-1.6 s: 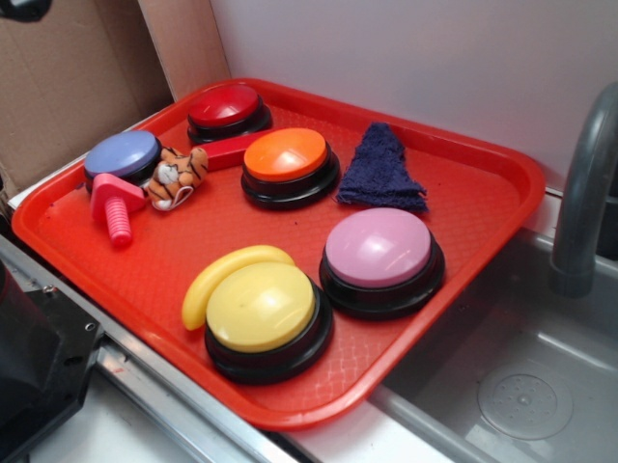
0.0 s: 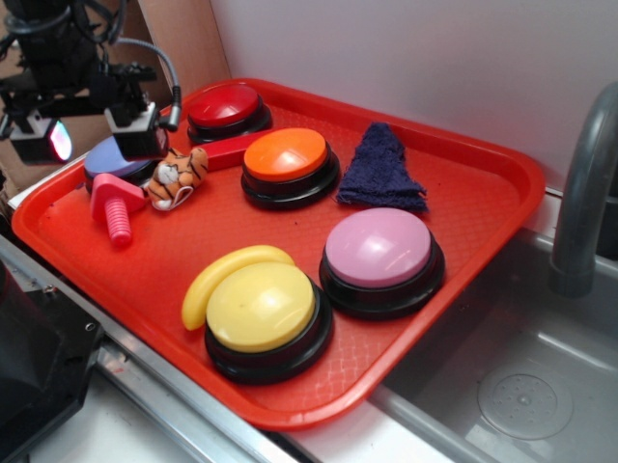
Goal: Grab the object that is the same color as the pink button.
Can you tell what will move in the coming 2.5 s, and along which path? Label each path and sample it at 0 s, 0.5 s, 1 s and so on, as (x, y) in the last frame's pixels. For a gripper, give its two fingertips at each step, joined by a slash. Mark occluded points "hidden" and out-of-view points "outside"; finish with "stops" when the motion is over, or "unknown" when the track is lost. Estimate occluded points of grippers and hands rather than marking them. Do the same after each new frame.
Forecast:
pink toy bolt: (116, 205) (116, 205) (116, 205) (115, 204) (112, 193) (108, 167)
robot's right gripper: (62, 147)/(139, 138) (77, 184)/(149, 169) (79, 205)/(147, 186) (89, 216)/(152, 196) (107, 211)/(143, 199) (109, 177)/(145, 169)

